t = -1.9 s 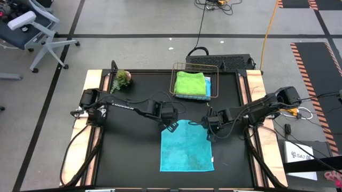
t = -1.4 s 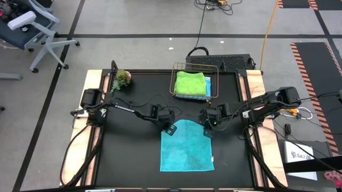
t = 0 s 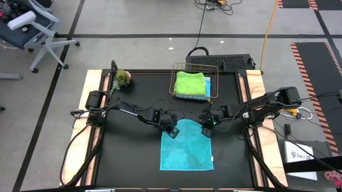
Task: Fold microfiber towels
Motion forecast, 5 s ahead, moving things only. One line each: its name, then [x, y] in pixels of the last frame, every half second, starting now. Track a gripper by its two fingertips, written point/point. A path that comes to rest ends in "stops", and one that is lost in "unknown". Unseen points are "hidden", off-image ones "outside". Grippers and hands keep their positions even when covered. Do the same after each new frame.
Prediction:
turquoise microfiber towel: [186, 146] [187, 143] [190, 139] [188, 137] [185, 137] [184, 141] [184, 146] stops
left gripper: [165, 130]/[167, 129] [168, 128]/[170, 127] [169, 126]/[172, 124] [166, 127]/[168, 126] [162, 133]/[164, 132] [161, 143]/[163, 141] [160, 154]/[162, 152] stops
right gripper: [205, 128]/[203, 126] [206, 125]/[204, 123] [208, 123]/[206, 121] [208, 125]/[206, 124] [207, 132]/[205, 131] [206, 141]/[205, 139] [206, 149]/[205, 147] [205, 147]/[204, 145] [204, 145]/[203, 144] stops

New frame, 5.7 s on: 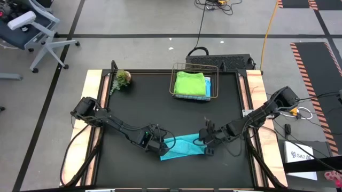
turquoise microfiber towel: [183, 146] [183, 146] [184, 146] [184, 147] [184, 149] [184, 149] [184, 149] [184, 149] [185, 150] [186, 154] [186, 155]
right gripper: [205, 147]/[203, 141] [206, 149]/[203, 143] [205, 151]/[203, 148] [199, 155]/[198, 153] [201, 162]/[200, 159] [197, 154]/[196, 151] [202, 155]/[200, 149] [204, 156]/[201, 150] [205, 149]/[203, 147] [212, 159]/[210, 157] [210, 155]/[208, 153]

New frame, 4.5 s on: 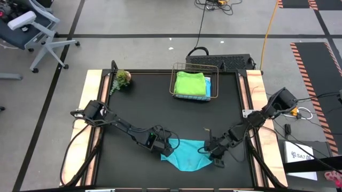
left gripper: [160, 154]/[166, 148] [161, 156]/[165, 151] [161, 159]/[165, 155] [161, 162]/[164, 158] [161, 162]/[163, 160] [159, 166]/[161, 163] [155, 170]/[159, 163] [156, 156]/[161, 149] [157, 151]/[161, 145] [157, 148]/[160, 146] [158, 148]/[160, 146]
right gripper: [212, 159]/[210, 157] [210, 155]/[208, 153] [208, 151]/[206, 149] [206, 147]/[205, 145] [205, 145]/[204, 143] [205, 144]/[203, 142] [205, 144]/[203, 142] [207, 145]/[205, 141] [208, 143]/[206, 138] stops

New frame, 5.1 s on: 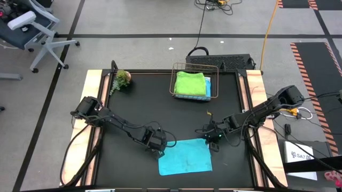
turquoise microfiber towel: [184, 157] [184, 156] [182, 133] [181, 113] [181, 129] [179, 130] [180, 131] [177, 131] [178, 124] [181, 108] [183, 119]
left gripper: [158, 148]/[160, 146] [158, 148]/[160, 146] [157, 128]/[159, 126] [156, 110]/[157, 109] [153, 127]/[154, 125] [157, 125]/[158, 124] [161, 112]/[162, 110] [159, 119]/[160, 117] [157, 116]/[158, 115] [158, 105]/[158, 103] [159, 120]/[160, 118]
right gripper: [207, 141]/[205, 139] [206, 140]/[205, 139] [208, 123]/[207, 122] [207, 113]/[207, 111] [209, 126]/[208, 125] [201, 133]/[201, 132] [198, 147]/[198, 145] [196, 138]/[196, 136] [202, 127]/[201, 125] [205, 111]/[205, 109] [207, 120]/[207, 118]

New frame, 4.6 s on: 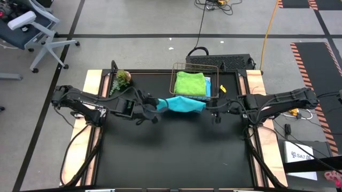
turquoise microfiber towel: [181, 105] [183, 122] [186, 133] [187, 139] stops
left gripper: [158, 102]/[159, 101] [159, 124]/[160, 123] [161, 141]/[162, 140] [159, 150]/[161, 144] [159, 143]/[163, 136] [160, 138]/[165, 132] [160, 138]/[165, 131] [161, 137]/[164, 133] stops
right gripper: [206, 107]/[205, 106] [208, 123]/[207, 121] [212, 134]/[211, 132] [214, 145]/[214, 139] [214, 142]/[213, 135] [213, 142]/[212, 135] [213, 141]/[211, 134] [211, 141]/[210, 135] [211, 140]/[210, 136] [212, 141]/[211, 138] [212, 142]/[211, 140]

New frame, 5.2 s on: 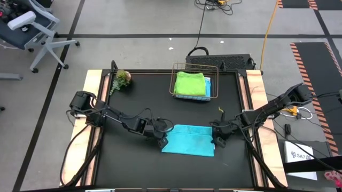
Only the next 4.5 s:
left gripper: [162, 137]/[164, 135] [162, 137]/[164, 135] [162, 137]/[164, 135] [162, 137]/[164, 135] [162, 137]/[164, 135] [162, 137]/[164, 135] [162, 136]/[164, 134] [161, 136]/[166, 131] [161, 136]/[166, 130] [162, 135]/[168, 129]
right gripper: [212, 142]/[211, 140] [213, 139]/[212, 135] [213, 137]/[212, 131] [212, 137]/[211, 132] [211, 137]/[211, 134] stops

